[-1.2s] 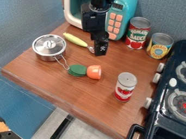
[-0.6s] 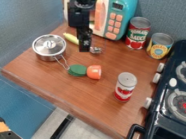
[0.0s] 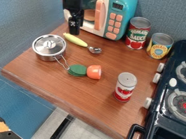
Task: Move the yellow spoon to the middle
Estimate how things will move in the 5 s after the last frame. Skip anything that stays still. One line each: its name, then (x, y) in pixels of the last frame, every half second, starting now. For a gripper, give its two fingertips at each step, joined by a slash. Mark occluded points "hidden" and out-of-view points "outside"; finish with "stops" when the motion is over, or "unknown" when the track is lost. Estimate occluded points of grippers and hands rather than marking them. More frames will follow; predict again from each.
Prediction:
yellow-handled spoon: (81, 43) (81, 43) (81, 43) (82, 43) (82, 43) (83, 37) (82, 31) (70, 34) (52, 41) (58, 51) (71, 52)
toy carrot with green leaves: (85, 71) (85, 71) (85, 71) (85, 71) (85, 71) (85, 71) (85, 71) (85, 71) (85, 71) (89, 71) (107, 73)
black robot gripper: (74, 35)/(79, 26) (74, 36)/(81, 29) (74, 43)/(80, 36) (74, 45)/(78, 40) (73, 45)/(77, 41) (74, 40)/(78, 35) (73, 33)/(77, 29) (61, 36)/(65, 32) (44, 44)/(49, 39) (50, 53)/(54, 48) (64, 55)/(67, 50)

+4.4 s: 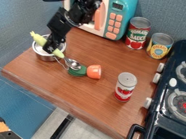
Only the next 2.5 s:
yellow-handled spoon: (55, 51) (68, 52) (81, 53) (95, 54) (98, 60) (98, 66)
toy carrot with green leaves: (85, 71) (103, 73) (121, 74) (139, 75) (143, 76) (144, 76)
black robot gripper: (47, 53)/(51, 48) (61, 54)/(65, 49) (74, 56)/(78, 51) (88, 57)/(91, 53) (91, 63)/(93, 58) (91, 69)/(94, 64)

